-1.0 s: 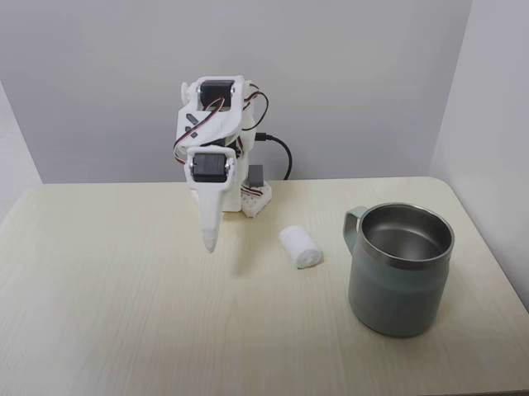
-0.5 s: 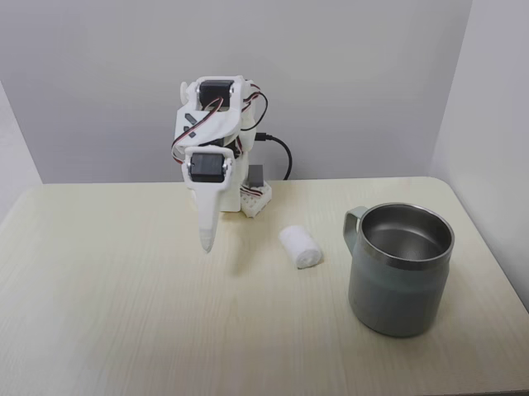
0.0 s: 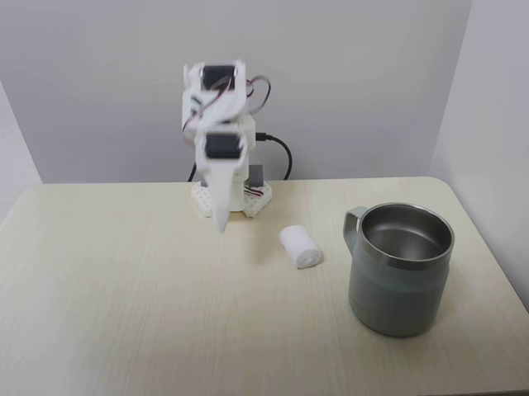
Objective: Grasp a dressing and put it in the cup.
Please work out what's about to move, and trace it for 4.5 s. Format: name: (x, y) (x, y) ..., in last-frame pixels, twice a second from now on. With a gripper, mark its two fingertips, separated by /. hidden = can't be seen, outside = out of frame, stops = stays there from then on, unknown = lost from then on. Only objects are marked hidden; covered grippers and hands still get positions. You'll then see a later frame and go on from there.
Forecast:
white gauze roll: (300, 247) (300, 247) (300, 247) (300, 247) (293, 245) (326, 171) (364, 154) (394, 191) (401, 245) (399, 269)
white robot gripper: (222, 231)/(222, 233) (253, 178)/(285, 179) (269, 210)/(314, 207) (280, 255)/(323, 247) (280, 250)/(304, 243) (311, 182)/(338, 169) (350, 167)/(377, 152) (380, 196)/(409, 188) (386, 213)/(444, 202) (383, 213)/(459, 196)

